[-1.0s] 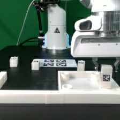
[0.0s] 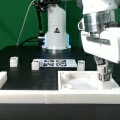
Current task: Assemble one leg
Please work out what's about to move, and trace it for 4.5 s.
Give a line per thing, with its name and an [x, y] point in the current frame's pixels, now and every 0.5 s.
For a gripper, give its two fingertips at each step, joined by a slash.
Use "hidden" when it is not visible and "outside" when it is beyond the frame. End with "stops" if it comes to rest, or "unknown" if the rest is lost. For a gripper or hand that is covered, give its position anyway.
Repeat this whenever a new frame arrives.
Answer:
gripper: [102, 70]/[107, 72] [105, 70]/[107, 73] [104, 69]/[108, 74] [99, 69]/[116, 74] [96, 69]/[118, 72] [98, 70]/[114, 72] [101, 71]/[111, 72] [102, 70]/[109, 72] [106, 70]/[108, 72] [105, 70]/[104, 73]

